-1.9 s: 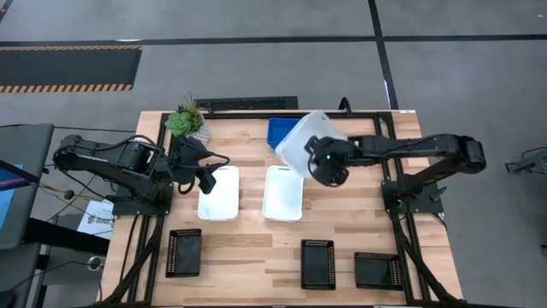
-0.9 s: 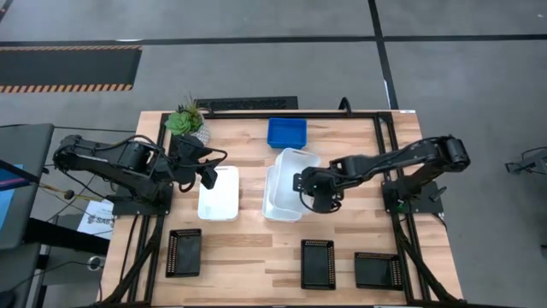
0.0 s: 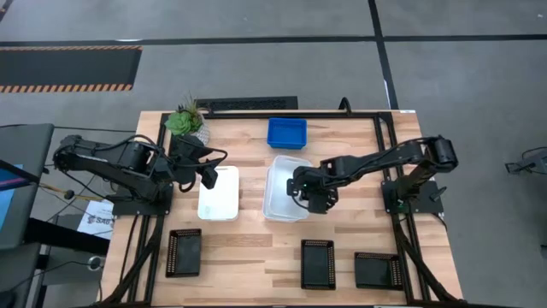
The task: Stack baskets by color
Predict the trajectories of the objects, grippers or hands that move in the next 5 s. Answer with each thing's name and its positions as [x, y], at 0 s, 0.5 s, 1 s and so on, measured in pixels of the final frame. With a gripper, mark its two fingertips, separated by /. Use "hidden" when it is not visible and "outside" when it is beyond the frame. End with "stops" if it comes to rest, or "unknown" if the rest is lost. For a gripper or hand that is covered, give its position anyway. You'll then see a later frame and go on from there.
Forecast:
white plastic basket: [290, 186] [290, 188] [287, 187] [284, 188] [284, 188] [284, 189] [284, 189] [284, 191] [286, 195] [290, 196] [291, 197]
robot's left gripper: [213, 151]/[221, 159] [213, 151]/[221, 159] [213, 151]/[221, 159] [213, 151]/[221, 159] [213, 158]/[222, 164] [208, 182]/[218, 187] [193, 175]/[203, 179] stops
robot's right gripper: [301, 200]/[301, 200] [302, 202]/[301, 202] [303, 200]/[300, 200] [305, 199]/[295, 197] [299, 195]/[290, 188] [279, 197]/[274, 184] [245, 204]/[239, 193] [240, 204]/[232, 197] [244, 200]/[237, 195] [246, 195]/[239, 190] [262, 196]/[256, 189]

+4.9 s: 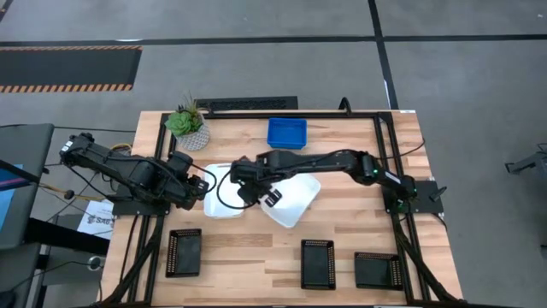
white plastic basket: [291, 197] [291, 197] [291, 197] [298, 186] [305, 175] [308, 170] stops
white plastic basket: [291, 198] [291, 198] [291, 198] [298, 188] [305, 177] [308, 173] stops
white plastic basket: [224, 191] [224, 191] [224, 191] [224, 191] [224, 191] [224, 191] [224, 191] [226, 190] [235, 187] [279, 155] [326, 149]
robot's right gripper: [254, 192]/[248, 185] [287, 199]/[285, 194] [307, 184]/[306, 182] [315, 155]/[315, 154] [286, 162]/[285, 160] [259, 190]/[250, 180] [249, 198]/[239, 191] [248, 197]/[241, 192] [248, 200]/[248, 200] [273, 175]/[273, 175] [331, 167]/[331, 167]

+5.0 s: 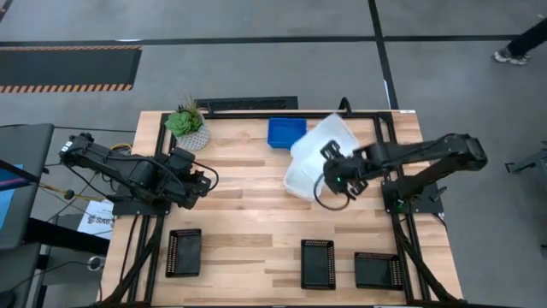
white plastic basket: [308, 170] [308, 172] [312, 178] [315, 182] [316, 182] [313, 181] [298, 174] [285, 166] stops
white plastic basket: [308, 173] [308, 175] [312, 181] [315, 184] [316, 184] [313, 183] [298, 176] [285, 169] stops
white plastic basket: [326, 149] [319, 163] [317, 174] [318, 178] [318, 179] [313, 179] [298, 172] [285, 164] stops
robot's right gripper: [331, 167]/[331, 167] [329, 181]/[329, 181] [330, 192]/[330, 192] [331, 193]/[331, 193] [331, 194]/[331, 194] [328, 199]/[324, 196] [296, 190]/[290, 185] [287, 180]/[283, 170] [342, 211]/[346, 201] [365, 259]/[371, 248] [369, 263]/[373, 249]

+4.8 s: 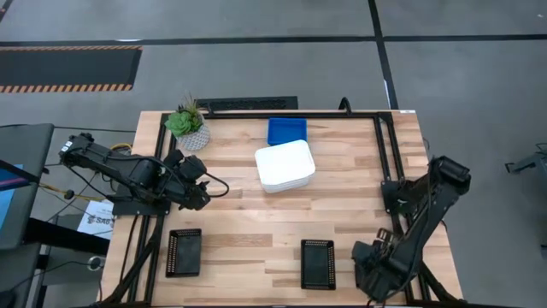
black mesh basket: [379, 271] [379, 271] [379, 271] [373, 264] [354, 248] [331, 250] [322, 265] [321, 268] [319, 265] [318, 262] [314, 252]
black mesh basket: [318, 264] [318, 264] [318, 264] [318, 264] [318, 264] [317, 264] [317, 264] [319, 266] [319, 265] [317, 262] [314, 253]
robot's right gripper: [371, 265]/[375, 251] [370, 258]/[372, 244] [369, 257]/[371, 244] [368, 249]/[368, 248] [357, 228]/[357, 227] [334, 236]/[335, 236] [330, 252]/[331, 252] [331, 257]/[334, 256] [328, 253]/[333, 252] [329, 253]/[336, 251] [309, 225]/[315, 223]

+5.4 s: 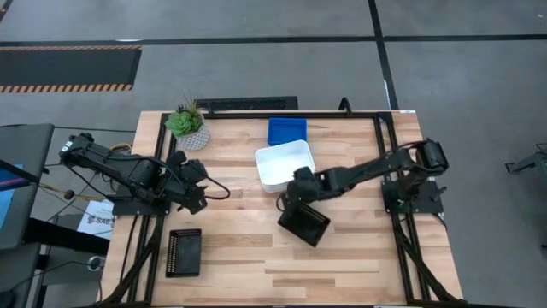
black mesh basket: [184, 253] [184, 253] [184, 253] [184, 253] [184, 253] [184, 253] [184, 253] [185, 253] [194, 251] [205, 247] [206, 246]
robot's left gripper: [201, 175]/[206, 186] [192, 195]/[197, 205] [177, 211]/[183, 221] [170, 216]/[176, 226] [167, 218]/[174, 227] [169, 216]/[176, 225] [164, 231]/[171, 240] [184, 239]/[191, 248] [202, 236]/[208, 245] [215, 226]/[219, 237] [183, 227]/[189, 238]
robot's right gripper: [292, 199]/[297, 197] [281, 197]/[285, 193] [235, 225]/[236, 219] [211, 240]/[210, 230] [200, 249]/[197, 235] [201, 247]/[198, 234] [207, 255]/[203, 240] [209, 257]/[206, 243] [221, 262]/[219, 248] [229, 266]/[227, 252] [222, 256]/[215, 243]

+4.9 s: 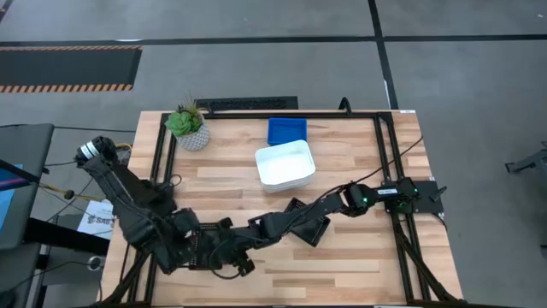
black mesh basket: [206, 246] [206, 246] [208, 246] [213, 246] [219, 244] [221, 244] [224, 243] [232, 238] [261, 224] [295, 220] [309, 217]
robot's left gripper: [191, 225]/[195, 236] [173, 231]/[179, 240] [183, 232]/[189, 241] [194, 228]/[200, 237] [199, 225]/[205, 234] [200, 225]/[206, 234] [200, 225]/[206, 234] [201, 225]/[206, 234] [201, 225]/[206, 234] [206, 222]/[211, 231] [209, 223]/[215, 232]
robot's right gripper: [222, 260]/[216, 247] [227, 250]/[220, 239] [230, 252]/[223, 242] [237, 254]/[230, 245] [238, 264]/[230, 255] [237, 260]/[229, 252] [237, 257]/[231, 250] [235, 253]/[234, 253] [248, 235]/[248, 235] [294, 234]/[294, 234] [307, 224]/[307, 224]

